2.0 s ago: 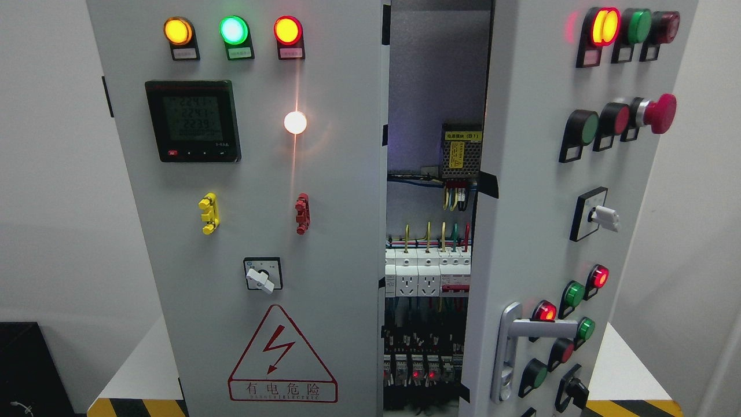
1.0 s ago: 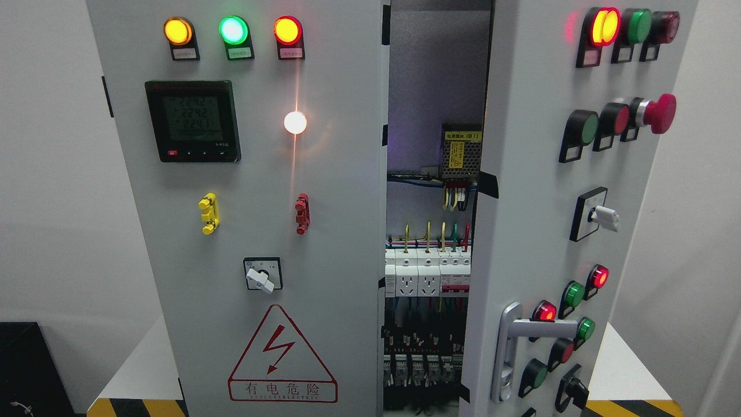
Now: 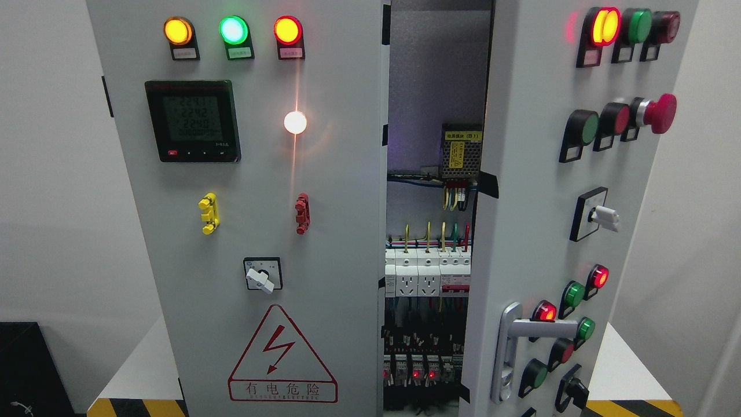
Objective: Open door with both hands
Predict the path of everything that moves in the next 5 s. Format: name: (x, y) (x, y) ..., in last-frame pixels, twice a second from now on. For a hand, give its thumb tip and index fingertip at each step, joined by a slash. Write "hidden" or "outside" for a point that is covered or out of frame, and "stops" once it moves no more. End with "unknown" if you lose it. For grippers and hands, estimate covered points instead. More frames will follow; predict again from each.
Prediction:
left hand: outside outside outside outside outside outside (190, 382)/(289, 359) (214, 314)/(316, 302) (240, 251)/(345, 251) (275, 212)/(382, 224) (310, 173)/(419, 196)

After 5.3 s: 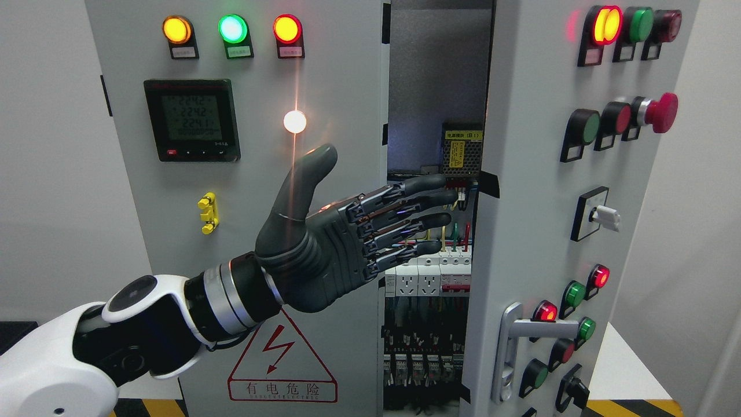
grey cabinet door with buttons and handle: (567, 197) (567, 197) (567, 197) (567, 197) (582, 197) (608, 198) (642, 201) (665, 217) (674, 230) stops
left hand: (331, 148)/(442, 180) (365, 139)/(468, 175) (390, 136)/(489, 175) (409, 137)/(507, 180) (437, 144)/(535, 189) (475, 154)/(577, 201) (520, 166)/(630, 216) (575, 176)/(697, 232) (647, 180)/(736, 241) (716, 188)/(740, 255) (740, 200)/(740, 272)

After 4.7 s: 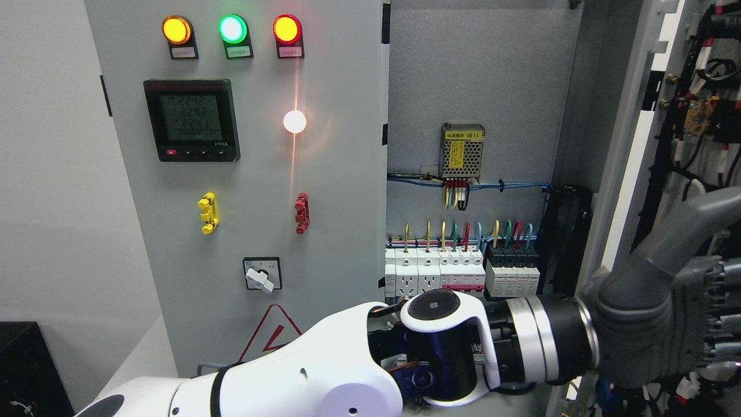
left hand: (740, 193)/(740, 264) (740, 205)/(740, 278) (740, 212)/(740, 286) (740, 216)/(740, 291) (740, 208)/(740, 282) (740, 194)/(740, 267) (581, 238)/(651, 295) (451, 309)/(542, 355) outside outside outside

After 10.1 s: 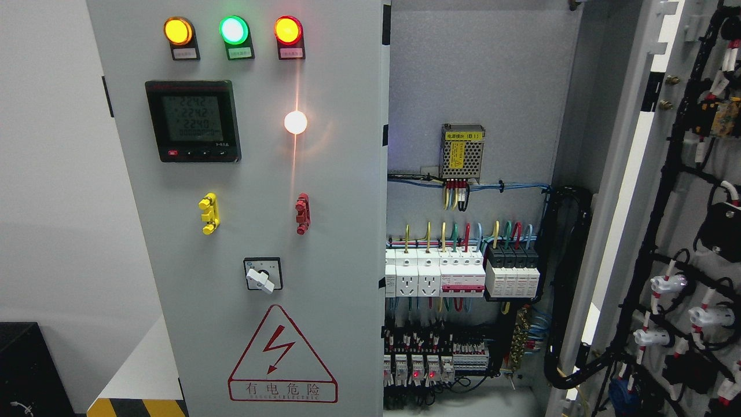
right hand: outside outside (483, 409)/(455, 336) (469, 344)/(442, 285) (454, 285)/(429, 239) (441, 253)/(418, 219) (437, 241)/(411, 217) (438, 237)/(410, 215) (437, 232)/(405, 215) (433, 228)/(401, 214) (430, 224)/(396, 213)

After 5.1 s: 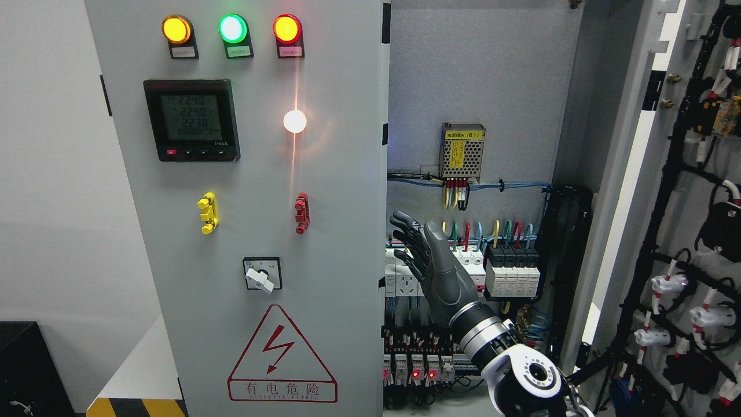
right hand: (430, 224)/(395, 213) (425, 224)/(387, 214) (423, 222)/(383, 214) (423, 219)/(383, 212) (427, 214)/(384, 209) (428, 212)/(382, 208) (426, 212)/(379, 210) (425, 212)/(377, 211) stops

